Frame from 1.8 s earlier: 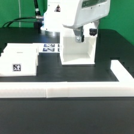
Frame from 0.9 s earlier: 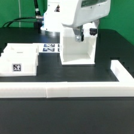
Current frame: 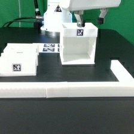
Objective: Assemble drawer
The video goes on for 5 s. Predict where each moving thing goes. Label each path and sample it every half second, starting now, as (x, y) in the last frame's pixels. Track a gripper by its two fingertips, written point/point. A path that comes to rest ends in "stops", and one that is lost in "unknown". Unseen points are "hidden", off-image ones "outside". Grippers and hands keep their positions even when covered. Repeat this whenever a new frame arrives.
white drawer housing: (79, 44) (79, 44) (79, 44) (79, 44) (79, 44) (80, 44) (79, 45) (79, 51) (81, 57) (84, 60) (84, 59)
gripper: (83, 27)/(100, 24) (81, 21)/(101, 21) (83, 24)/(102, 24) (84, 28)/(103, 27) (89, 30)/(99, 30) (93, 31)/(95, 31) (93, 31)/(95, 31) (94, 35)/(97, 35) (98, 41)/(101, 41) (102, 44)/(105, 44) (103, 44)/(106, 44)

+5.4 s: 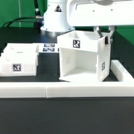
white drawer housing: (84, 57) (90, 56) (96, 55) (102, 55) (104, 58) (107, 60) (108, 61) stops
gripper: (103, 43)/(106, 44) (105, 44)/(107, 45) (107, 44)/(109, 45) (109, 46)/(110, 47) (111, 50)/(113, 51) (114, 54)/(115, 55) (115, 53)/(119, 56) (113, 50)/(122, 58) (111, 42)/(125, 46) (103, 35)/(125, 36) (89, 36)/(118, 33)

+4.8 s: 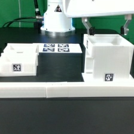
gripper: (93, 35)/(122, 34) (82, 36)/(113, 32) (49, 40)/(77, 36) (37, 44)/(63, 41) (30, 49)/(55, 46) (23, 53)/(48, 52) (22, 61)/(46, 60) (25, 66)/(47, 65) (27, 66)/(42, 65) (32, 66)/(36, 65) (33, 66)/(35, 66)

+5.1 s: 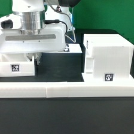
white drawer with knob: (16, 65) (26, 63) (32, 66) (38, 68) (43, 68) (50, 69) (53, 70) (59, 71) (60, 72) stops
gripper: (33, 66)/(35, 66) (43, 63)/(46, 63) (46, 64)/(48, 64) (48, 66)/(50, 65) (49, 66)/(50, 65) (51, 67)/(52, 66) (51, 67)/(52, 66) (55, 68)/(56, 67) (55, 69)/(56, 68) (55, 70)/(55, 68) (54, 70)/(55, 69)

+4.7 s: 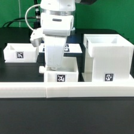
white drawer with knob: (60, 72) (60, 72) (60, 72) (65, 73) (69, 74) (69, 75) (69, 75) (69, 75) (71, 75) (72, 75) (73, 75)
gripper: (54, 70)/(54, 68) (54, 70)/(55, 69) (54, 71)/(55, 69) (58, 72)/(58, 71) (61, 73)/(61, 72) (62, 73)/(62, 72) (62, 73)/(62, 72) (62, 74)/(62, 72) (63, 73)/(63, 72) (65, 73)/(65, 72) (65, 74)/(65, 72)

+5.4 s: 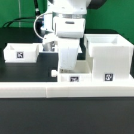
white drawer with knob: (74, 75) (73, 75) (74, 75) (73, 75) (75, 75) (78, 74) stops
gripper: (66, 74)/(66, 72) (66, 74)/(66, 72) (66, 74)/(66, 72) (65, 74)/(65, 72) (66, 73)/(66, 72) (68, 73)/(68, 72) (70, 74)/(70, 72) (69, 73)/(68, 67) (66, 65)/(65, 56) (57, 62)/(57, 53) (45, 66)/(47, 56)

